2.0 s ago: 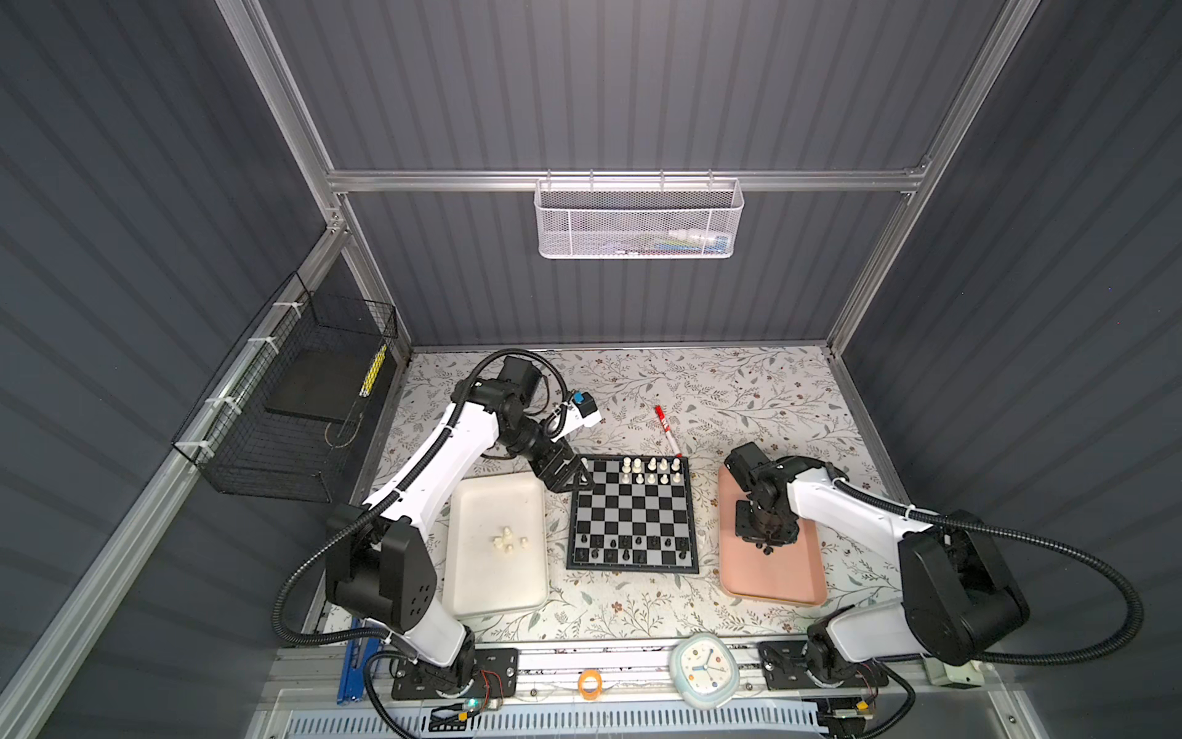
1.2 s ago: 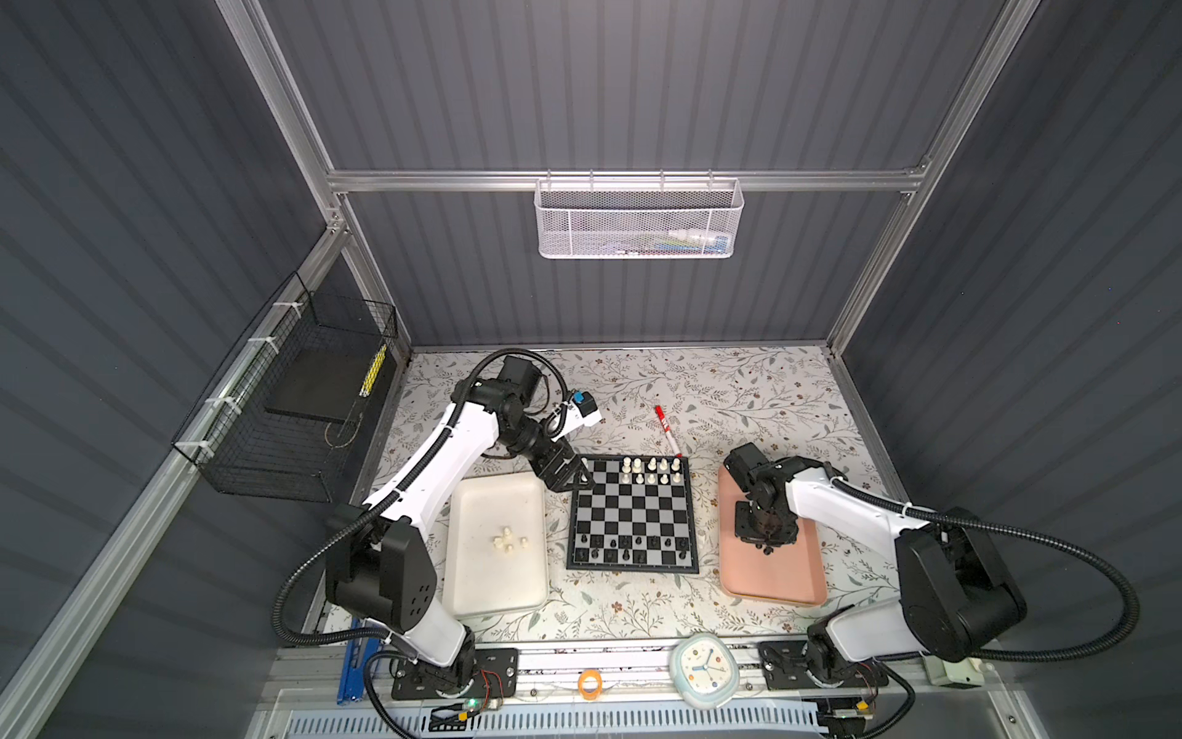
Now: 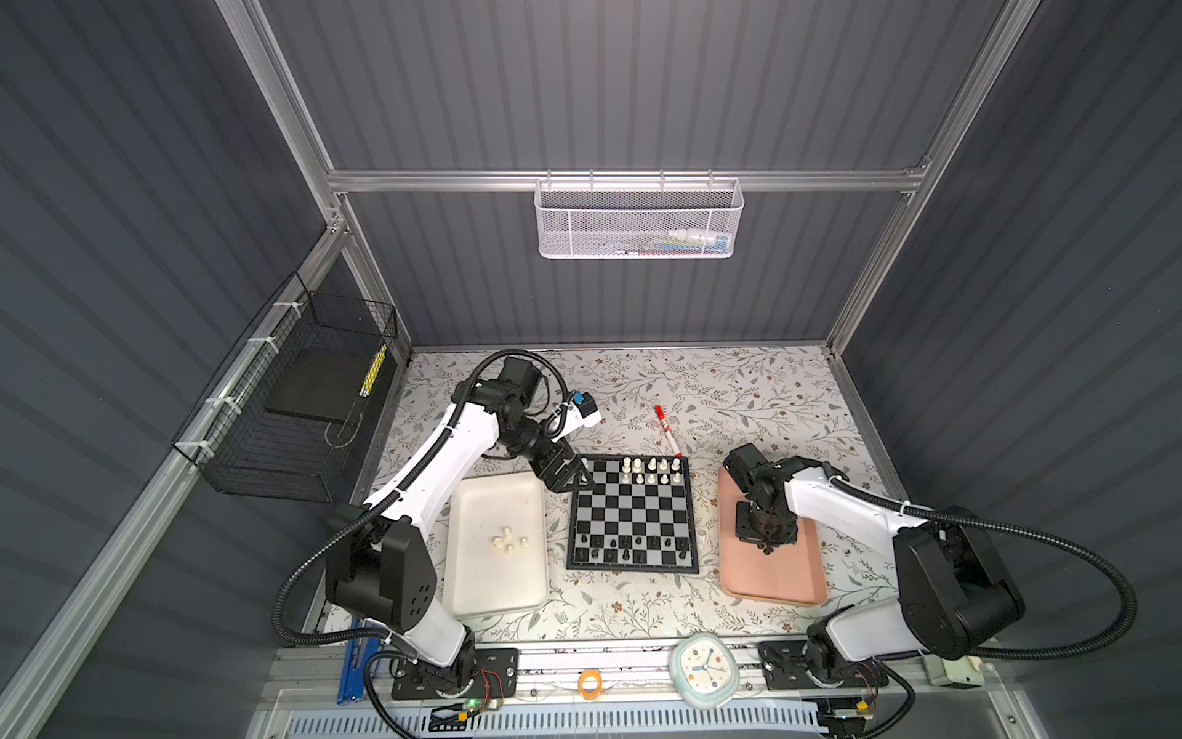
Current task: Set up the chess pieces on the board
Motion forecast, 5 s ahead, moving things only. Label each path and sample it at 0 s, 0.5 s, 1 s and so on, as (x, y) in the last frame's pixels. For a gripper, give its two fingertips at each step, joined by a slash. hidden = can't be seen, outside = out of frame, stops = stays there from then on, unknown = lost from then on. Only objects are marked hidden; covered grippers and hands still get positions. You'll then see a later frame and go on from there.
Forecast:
robot's right gripper: (757, 539)/(761, 540) (751, 537)/(754, 537) (745, 532)/(749, 533) (743, 530)/(747, 530) (742, 529)/(745, 530) (741, 524)/(744, 525) (740, 516)/(743, 517) (729, 506)/(732, 506) (710, 502)/(714, 502) (694, 513)/(697, 513) (674, 519)/(678, 519)

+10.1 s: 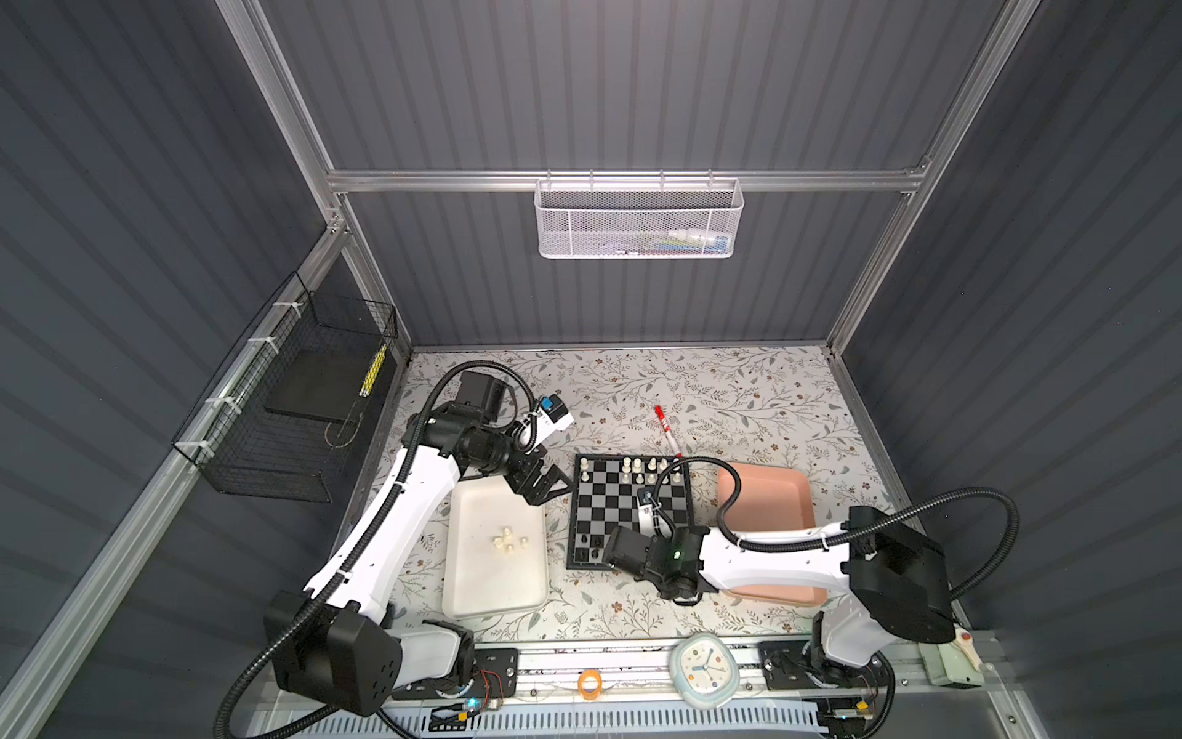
robot's left gripper: (545, 454)/(571, 487) (545, 454)/(571, 487) (545, 456)/(570, 489) (559, 452)/(581, 489) (580, 451)/(598, 488) stops
robot's right gripper: (647, 543)/(654, 542) (646, 541)/(655, 539) (644, 525)/(654, 523) (745, 487)/(755, 490) (765, 514)/(775, 518) (763, 533)/(775, 539) (765, 535)/(779, 542) (762, 540)/(775, 546) (763, 540)/(773, 544) (764, 542)/(772, 546) (767, 548)/(773, 551)

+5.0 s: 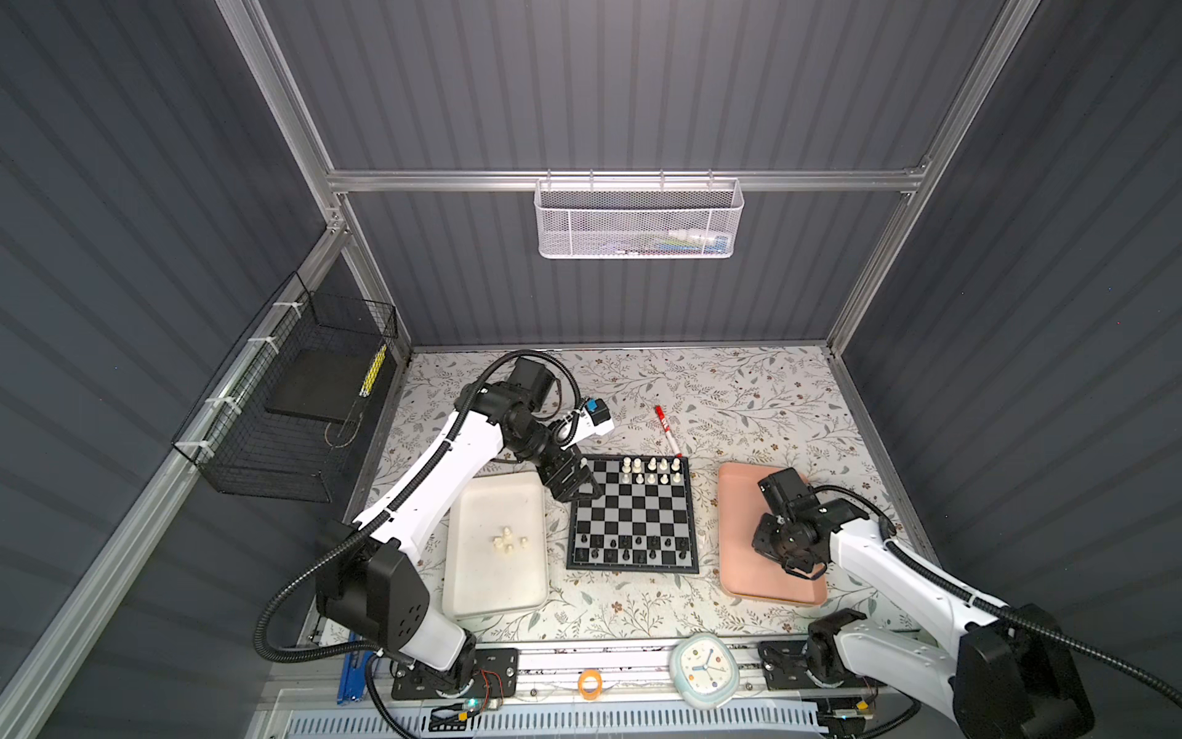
robot's right gripper: (767, 548)/(773, 551) (770, 553)/(776, 556) (770, 552)/(776, 555) (771, 554)/(775, 556) (771, 554)/(775, 556) (771, 551)/(776, 553) (772, 553)/(776, 555) (773, 553)/(774, 554) (770, 547)/(771, 547) (765, 543)/(765, 543) (750, 539)/(751, 539)

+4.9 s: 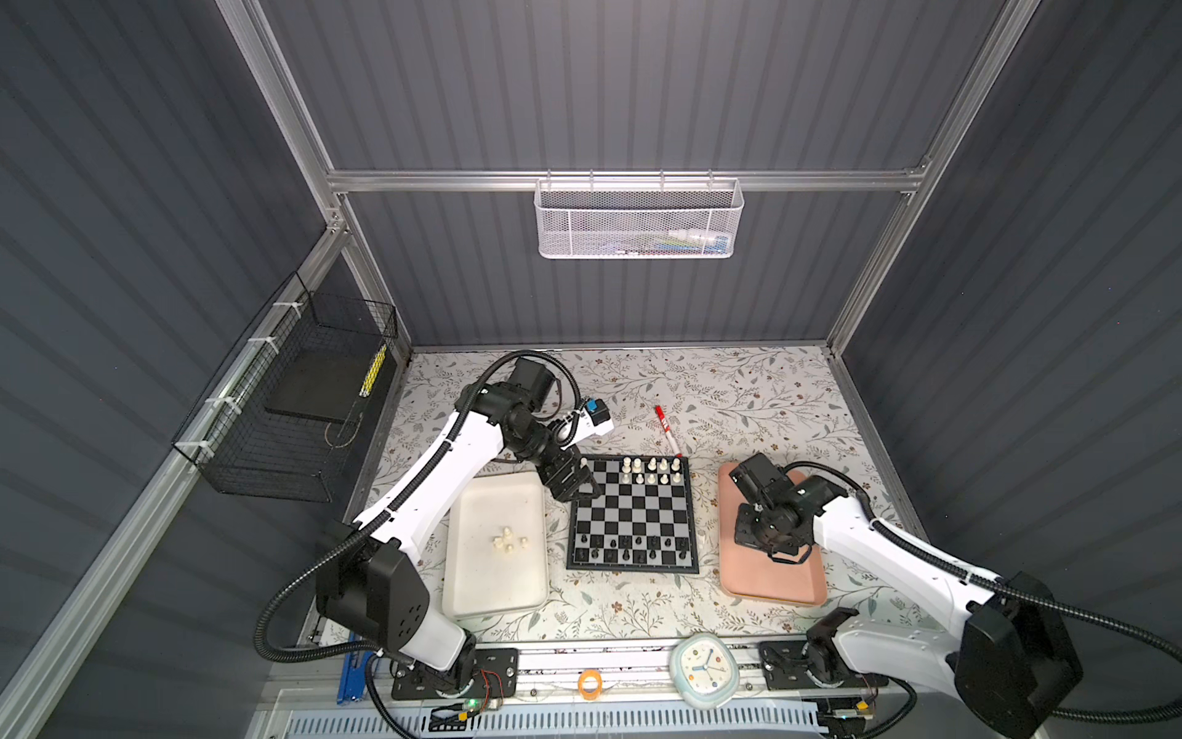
robot's right gripper: (753, 538)/(753, 538) (747, 537)/(747, 537) (744, 535)/(744, 535) (730, 527)/(730, 527) (707, 528)/(707, 528) (677, 537)/(678, 537) (673, 543)/(674, 543) (670, 546)/(671, 546) stops

